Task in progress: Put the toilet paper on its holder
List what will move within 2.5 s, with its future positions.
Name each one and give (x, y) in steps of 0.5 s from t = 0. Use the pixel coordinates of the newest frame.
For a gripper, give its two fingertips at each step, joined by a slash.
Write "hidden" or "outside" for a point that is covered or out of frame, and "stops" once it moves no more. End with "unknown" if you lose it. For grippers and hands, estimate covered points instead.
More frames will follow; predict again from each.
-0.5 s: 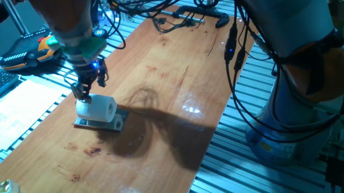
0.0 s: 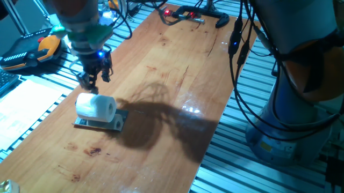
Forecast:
gripper: (96, 95)/(108, 83) (109, 85)/(113, 79) (117, 76)/(117, 76) (121, 74)/(121, 74) stops

